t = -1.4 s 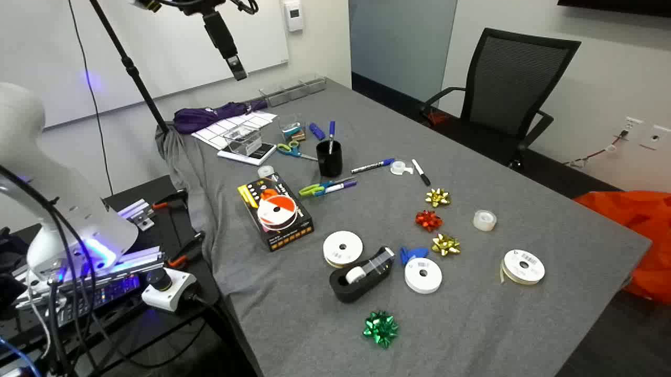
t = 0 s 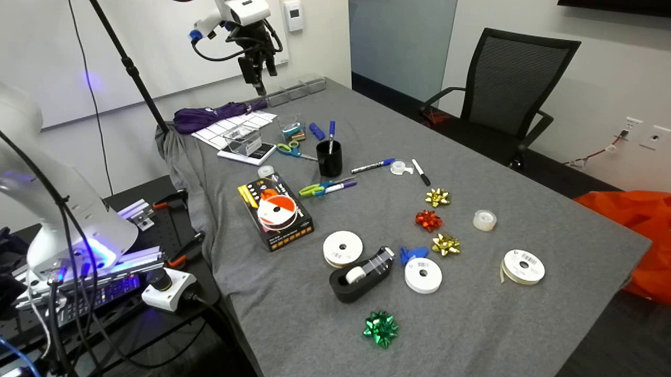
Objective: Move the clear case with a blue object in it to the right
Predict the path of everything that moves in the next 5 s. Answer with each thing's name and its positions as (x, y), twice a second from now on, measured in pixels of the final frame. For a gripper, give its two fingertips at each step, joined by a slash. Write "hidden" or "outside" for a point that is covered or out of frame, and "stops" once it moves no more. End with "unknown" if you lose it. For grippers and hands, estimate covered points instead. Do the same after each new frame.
clear plastic case with blue contents: (291, 129) (291, 129) (291, 129) (291, 129) (291, 129) (291, 129) (291, 129) (291, 129) (292, 129) (292, 128) (298, 114)
black robot gripper: (262, 94)/(274, 75) (269, 97)/(279, 80) (277, 99)/(285, 85) (295, 114)/(298, 103) (305, 127)/(304, 117) (305, 128)/(304, 119) (299, 131)/(299, 123) (293, 135)/(293, 126) (294, 133)/(294, 130) (294, 131)/(294, 129) (297, 117)/(297, 115)

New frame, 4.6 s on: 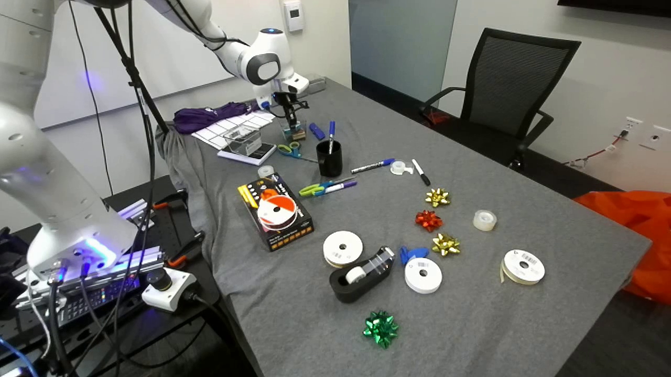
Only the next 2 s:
clear plastic case with blue contents: (292, 128) (300, 111) (319, 101) (332, 118) (346, 135)
black robot gripper: (294, 131)/(294, 129) (299, 114)/(299, 112) (317, 104)/(317, 102) (328, 119)/(328, 117) (340, 134)/(340, 132)

